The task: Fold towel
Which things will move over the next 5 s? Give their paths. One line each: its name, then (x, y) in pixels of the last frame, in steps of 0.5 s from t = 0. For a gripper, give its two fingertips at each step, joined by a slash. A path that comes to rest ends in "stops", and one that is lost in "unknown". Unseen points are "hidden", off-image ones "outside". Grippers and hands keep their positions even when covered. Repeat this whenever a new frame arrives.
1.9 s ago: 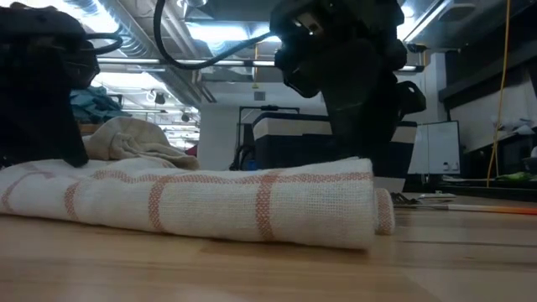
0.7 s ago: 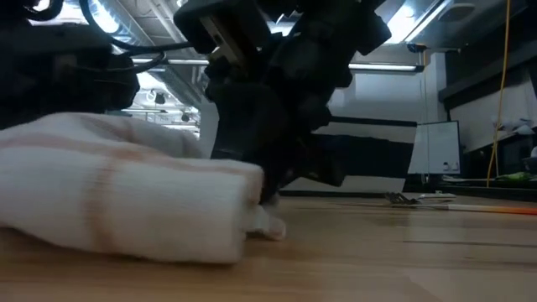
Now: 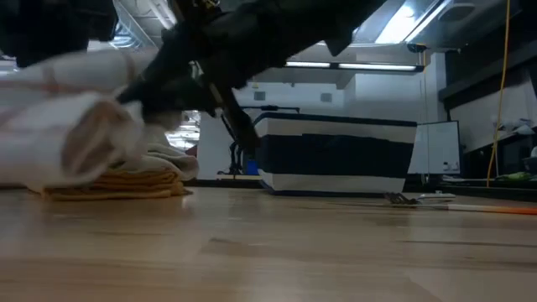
white towel with red checks: (69, 119) (86, 81) (95, 100) (96, 118) (92, 125) (90, 126) (97, 132) (99, 134) (100, 131) (100, 132) (85, 129)
beige towel: (109, 151) (109, 151) (108, 155) (106, 159) (104, 160) (101, 159) (101, 160) (100, 160) (99, 161) (95, 160) (87, 166)
yellow towel: (107, 185) (107, 185) (107, 185) (107, 185) (104, 184) (91, 184) (81, 184) (80, 184) (79, 185) (74, 186) (60, 190)
left gripper: (55, 88)/(46, 101) (55, 65)/(49, 75) (67, 86)/(57, 92) (74, 107)/(62, 111) (77, 118)/(63, 121) (84, 121)/(67, 123) (95, 113)/(77, 113) (105, 101)/(91, 108) (73, 135)/(51, 139) (74, 136)/(52, 140) (90, 123)/(69, 125)
right gripper: (116, 101)/(138, 116) (151, 70)/(159, 83) (162, 89)/(167, 97) (161, 111)/(164, 122) (153, 116)/(159, 133) (138, 111)/(152, 130) (145, 129)/(156, 146) (144, 137)/(157, 155) (124, 119)/(141, 139) (123, 84)/(140, 107) (149, 124)/(167, 147)

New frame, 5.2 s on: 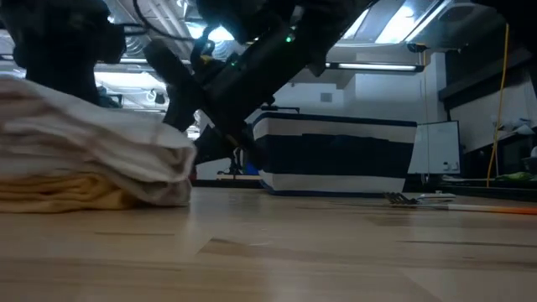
white towel with red checks: (80, 128) (74, 115) (75, 122) (73, 122) (70, 120) (67, 117) (67, 115) (60, 125) (69, 122) stops
beige towel: (84, 168) (82, 167) (82, 169) (81, 169) (78, 169) (74, 169) (72, 169) (67, 174) (73, 172) stops
yellow towel: (55, 192) (67, 191) (67, 191) (67, 191) (64, 192) stops
left gripper: (96, 117)/(76, 119) (97, 87)/(63, 86) (67, 77)/(25, 77) (40, 104)/(12, 104) (53, 103)/(29, 102) (65, 101)/(46, 99) (59, 122)/(29, 122) (63, 138)/(34, 138) (99, 97)/(82, 96) (91, 85)/(82, 91) (90, 84)/(81, 93)
right gripper: (159, 139)/(178, 164) (138, 86)/(158, 111) (149, 84)/(167, 102) (146, 128)/(163, 144) (130, 107)/(150, 124) (113, 86)/(137, 103) (117, 105)/(141, 122) (138, 155)/(158, 170) (156, 66)/(177, 85) (162, 55)/(179, 77) (224, 56)/(237, 75)

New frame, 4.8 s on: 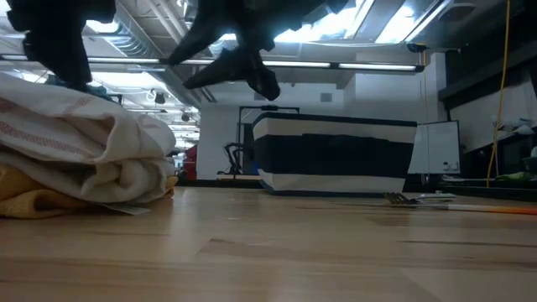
white towel with red checks: (69, 122) (69, 122) (69, 122) (69, 122) (69, 122) (69, 122) (69, 122) (69, 122) (90, 112) (106, 106) (108, 105)
beige towel: (73, 172) (73, 172) (73, 172) (73, 172) (73, 172) (73, 172) (73, 172) (73, 172) (89, 168) (100, 166) (101, 165)
yellow towel: (62, 193) (62, 193) (62, 193) (62, 193) (62, 193) (62, 193) (62, 193) (62, 193) (68, 199) (73, 203) (75, 203)
left gripper: (90, 84)/(81, 93) outside outside outside outside outside (15, 103)/(0, 103) (7, 111)/(0, 111) (36, 130)/(18, 138) (49, 137)/(25, 151) (39, 136)/(16, 151)
right gripper: (167, 63)/(184, 86) (309, 46)/(317, 58) outside outside outside outside (432, 88)/(427, 112) (408, 90)/(405, 112) (367, 103)/(366, 125) (311, 84)/(312, 110) (253, 43)/(255, 74)

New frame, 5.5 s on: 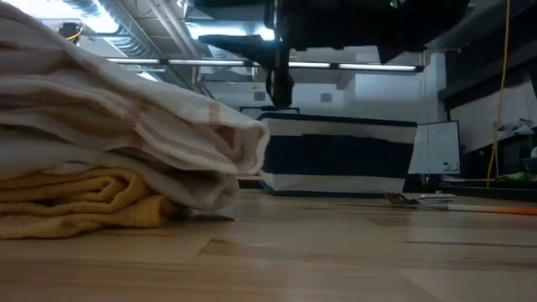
white towel with red checks: (111, 105) (111, 105) (116, 106) (122, 107) (107, 94) (87, 94) (81, 96) (94, 93) (110, 83) (131, 75) (137, 66)
beige towel: (102, 164) (102, 164) (104, 166) (109, 169) (96, 149) (83, 147) (78, 147) (86, 150) (95, 146) (108, 143) (113, 136)
yellow towel: (77, 203) (77, 203) (80, 204) (86, 206) (91, 195) (86, 194) (85, 194) (84, 199) (81, 205) (89, 210) (97, 205)
left gripper: (29, 134)/(8, 151) (38, 134)/(17, 155) (59, 134)/(38, 164) (63, 147)/(46, 180) (67, 143)/(55, 180) (83, 140)/(73, 178) (92, 138)/(84, 176) (94, 140)/(85, 176) (99, 143)/(91, 176) (110, 147)/(102, 175) (114, 146)/(106, 171)
right gripper: (195, 2)/(197, 38) (240, 111)/(256, 141) (245, 126)/(256, 164) (222, 138)/(231, 183) (193, 130)/(201, 174) (175, 133)/(180, 162) (167, 136)/(171, 157) (180, 140)/(185, 162) (205, 148)/(210, 174) (234, 169)/(242, 197) (230, 158)/(238, 183)

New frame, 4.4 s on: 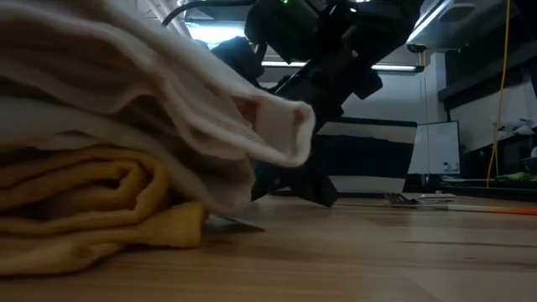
white towel with red checks: (130, 77) (133, 65) (152, 67) (172, 69) (204, 72) (221, 26) (231, 4) hidden hidden (302, 0) (334, 10)
beige towel: (107, 145) (109, 137) (128, 132) (147, 128) (199, 119) (223, 65) (245, 31) (267, 17) (289, 3) (306, 8) (336, 35)
yellow towel: (88, 211) (92, 206) (117, 199) (143, 191) (170, 171) (187, 140) (209, 111) (238, 83) (268, 56) (289, 57) (319, 79)
left gripper: (109, 147)/(101, 176) (113, 147)/(105, 172) (115, 143)/(109, 168) (117, 138)/(113, 164) (157, 113)/(153, 136) (182, 71)/(178, 93) (208, 39)/(203, 59) (233, 21)/(229, 38) (259, 4)/(255, 17) (281, 4)/(277, 21) (317, 38)/(312, 52)
right gripper: (235, 172)/(243, 200) (231, 159)/(239, 185) (229, 153)/(235, 176) (227, 147)/(231, 168) (232, 107)/(236, 128) (246, 63)/(250, 81) (262, 32)/(267, 47) (279, 17)/(283, 29) (295, 3)/(299, 10) (310, 0)/(315, 15) (331, 34)/(337, 46)

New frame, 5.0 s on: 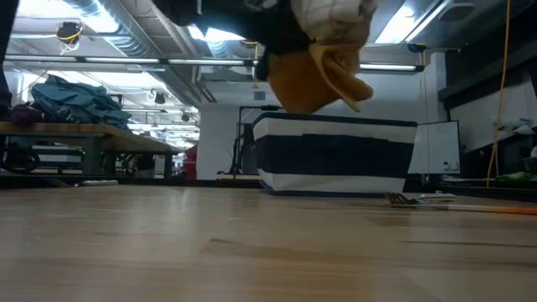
white towel with red checks: (334, 10) (347, 41) (333, 79) (314, 108) (290, 115) (277, 113) (273, 119) (276, 128) (277, 130) stops
beige towel: (336, 35) (351, 65) hidden hidden hidden hidden hidden hidden hidden hidden hidden
yellow towel: (319, 79) (337, 102) hidden hidden hidden hidden hidden hidden hidden hidden hidden
navy and white striped basket: (334, 154) (334, 154) (325, 155) (311, 154) (291, 150) (283, 151) stops
left gripper: (317, 38)/(312, 52) (334, 67)/(329, 80) (317, 104)/(310, 114) (298, 130)/(289, 140) (277, 134)/(263, 143) (259, 131)/(242, 139) (236, 115)/(220, 121) (220, 79)/(211, 85) (218, 50)/(210, 59) outside outside
right gripper: (331, 34)/(337, 46) (344, 63)/(351, 74) (331, 100)/(339, 108) (319, 127)/(328, 133) (309, 134)/(320, 139) (305, 132)/(317, 138) (300, 129)/(314, 137) (297, 114)/(309, 122) (289, 106)/(299, 114) (281, 136)/(294, 144) (263, 109)/(277, 117)

